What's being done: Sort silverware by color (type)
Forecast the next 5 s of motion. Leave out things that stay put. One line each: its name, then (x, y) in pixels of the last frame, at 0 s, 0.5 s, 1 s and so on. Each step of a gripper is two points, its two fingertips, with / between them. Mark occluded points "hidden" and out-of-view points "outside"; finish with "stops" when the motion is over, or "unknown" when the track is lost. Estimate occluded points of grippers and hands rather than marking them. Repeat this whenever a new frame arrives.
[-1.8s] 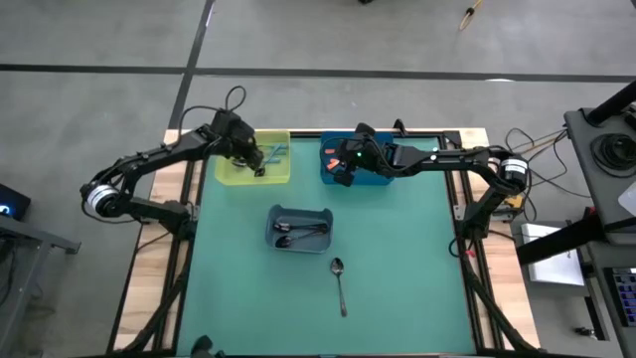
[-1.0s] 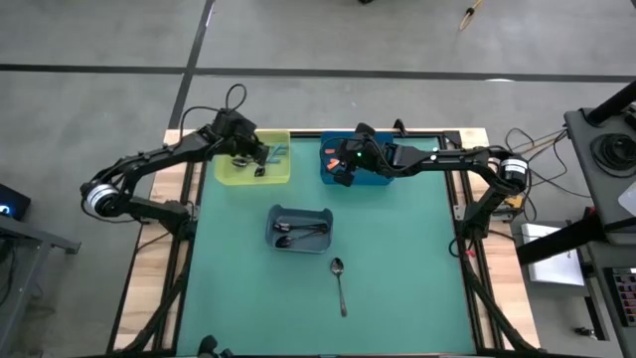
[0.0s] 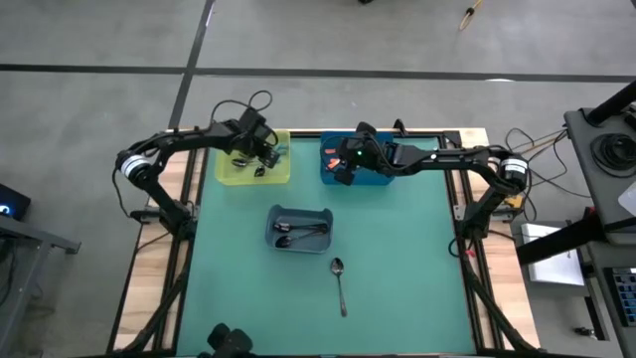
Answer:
blue-handled spoon: (267, 161) (267, 161) (267, 161) (267, 161) (262, 159) (256, 157) (263, 151) (276, 175) (293, 194) (303, 199) (308, 203)
robot's left gripper: (266, 152)/(270, 155) (268, 153)/(273, 156) (269, 158)/(273, 161) (269, 158)/(271, 159) (269, 158)/(270, 158) (264, 151)/(264, 151) (270, 146)/(270, 146) (289, 172)/(289, 172) (305, 195)/(305, 195) (313, 200)/(313, 200) (316, 201)/(316, 201)
robot's right gripper: (337, 151)/(339, 145) (338, 150)/(340, 144) (338, 150)/(340, 145) (338, 150)/(340, 145) (338, 150)/(340, 145) (338, 150)/(340, 145) (331, 157)/(333, 152) (313, 179)/(312, 173) (318, 198)/(313, 188) (324, 209)/(316, 198) (320, 203)/(318, 202)

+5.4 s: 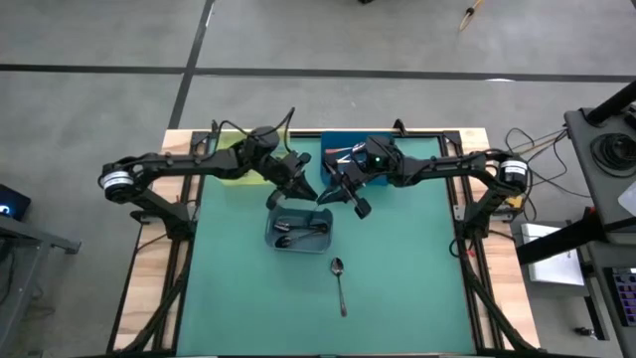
blue-handled spoon: (314, 210) (316, 177) (322, 161) (328, 144) (329, 143) (331, 142) (331, 142) (330, 141) (303, 142) (265, 148) (263, 156)
robot's left gripper: (317, 198)/(316, 199) (307, 152)/(308, 156) (300, 152)/(301, 157) (320, 143)/(324, 154) (324, 138)/(329, 147) (328, 141)/(331, 148) (330, 144)/(330, 145) (331, 142)/(331, 142) (313, 138)/(313, 138) (256, 147)/(256, 147) (245, 165)/(245, 165)
robot's right gripper: (318, 201)/(318, 201) (315, 173)/(315, 173) (333, 138)/(333, 138) (336, 137)/(336, 137) (337, 135)/(337, 135) (337, 135)/(337, 135) (337, 135)/(337, 135) (337, 135)/(338, 134) (336, 135)/(341, 129) (341, 129)/(346, 124) (343, 125)/(349, 120)

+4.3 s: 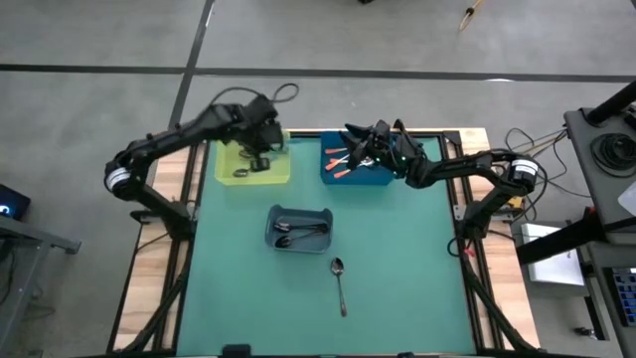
blue-handled spoon: (266, 145) (264, 153) (261, 161) (262, 168) (263, 171) stops
robot's left gripper: (271, 145)/(271, 145) (244, 162)/(244, 162) (251, 165)/(251, 165) (256, 168)/(256, 168) (256, 169)/(256, 171) (257, 159)/(257, 161) (277, 157)/(278, 159) (280, 188)/(280, 191) (279, 211)/(279, 214) (278, 216)/(278, 218) (278, 216)/(277, 219)
robot's right gripper: (339, 131)/(344, 125) (344, 125)/(349, 120) (343, 125)/(349, 120) (343, 125)/(349, 120) (343, 125)/(349, 120) (343, 126)/(348, 121) (332, 160)/(334, 155) (332, 209)/(334, 204) (332, 240)/(336, 235) (327, 274)/(332, 270) (337, 285)/(343, 281)

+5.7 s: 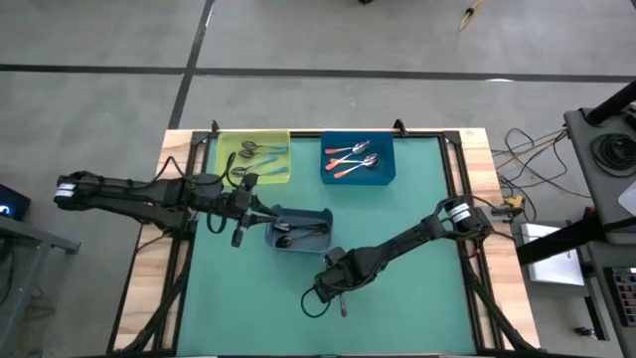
grey-handled metal spoon: (340, 286) (342, 286) (345, 285) (347, 284) (347, 284) (347, 284) (347, 284) (347, 284) (347, 285) (350, 284) (339, 269)
robot's left gripper: (278, 217)/(277, 219) (278, 216)/(277, 219) (278, 216)/(277, 219) (279, 207)/(279, 210) (279, 202)/(278, 205) (279, 201)/(279, 204) (279, 199)/(279, 202) (279, 198)/(279, 201) (279, 198)/(279, 201) (279, 198)/(279, 202) (279, 193)/(279, 196)

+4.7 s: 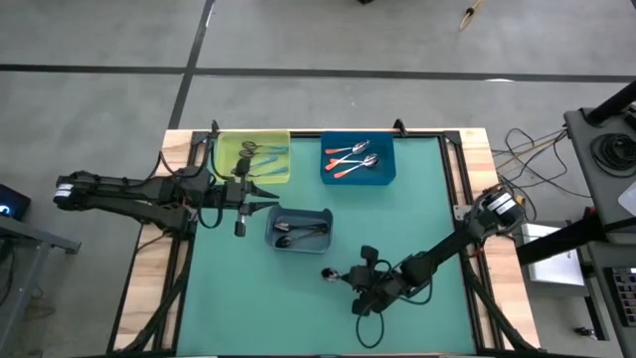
grey-handled metal spoon: (351, 282) (332, 260) (313, 237) (304, 229) (301, 232) stops
robot's left gripper: (279, 198)/(279, 202) (279, 190)/(279, 193) (268, 175)/(269, 178) (264, 155)/(265, 158) (262, 138)/(264, 141) (265, 135)/(267, 138) (265, 135)/(266, 138) (265, 139)/(267, 141) (266, 151)/(267, 154) (267, 153)/(268, 155) (276, 152)/(277, 154)
robot's right gripper: (342, 279)/(342, 279) (330, 267)/(330, 267) (317, 233)/(317, 233) (304, 212)/(304, 212) (292, 214)/(292, 214) (292, 224)/(292, 224) (292, 225)/(292, 222) (295, 211)/(295, 203) (310, 176)/(310, 170) (312, 158)/(312, 152) (322, 142)/(321, 137)

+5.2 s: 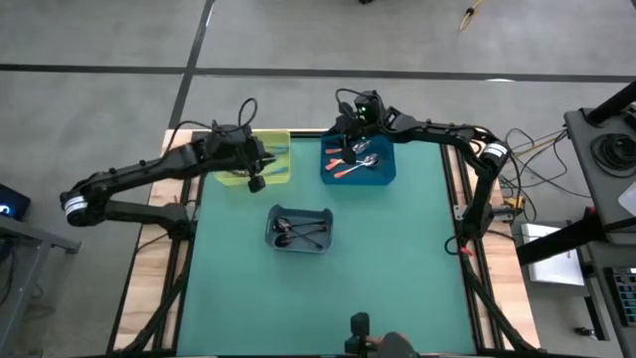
robot's left gripper: (275, 156)/(275, 159) (267, 176)/(268, 178) (266, 183)/(267, 185) (265, 182)/(266, 184) (258, 164)/(259, 166) (260, 157)/(261, 159) (250, 168)/(250, 169) (252, 161)/(252, 161) (250, 164)/(250, 164) (253, 175)/(253, 175) (248, 172)/(248, 172)

